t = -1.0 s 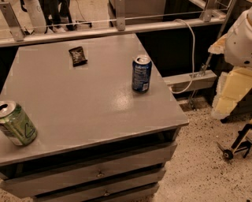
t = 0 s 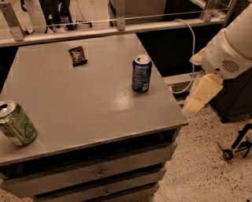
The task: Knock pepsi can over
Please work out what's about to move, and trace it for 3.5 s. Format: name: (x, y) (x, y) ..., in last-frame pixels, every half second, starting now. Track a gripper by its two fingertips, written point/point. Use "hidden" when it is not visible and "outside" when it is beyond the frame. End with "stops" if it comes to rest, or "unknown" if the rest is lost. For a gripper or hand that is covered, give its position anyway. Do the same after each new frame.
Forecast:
blue Pepsi can: (141, 74) (141, 74) (141, 74) (141, 74) (124, 81) (107, 89) stops
robot gripper: (186, 114)/(191, 60) (166, 109)/(177, 61) (146, 103)/(163, 62) (133, 97)/(152, 60) (107, 89)/(130, 55) (92, 84)/(118, 52) (112, 86)/(133, 51) (132, 88)/(149, 51)

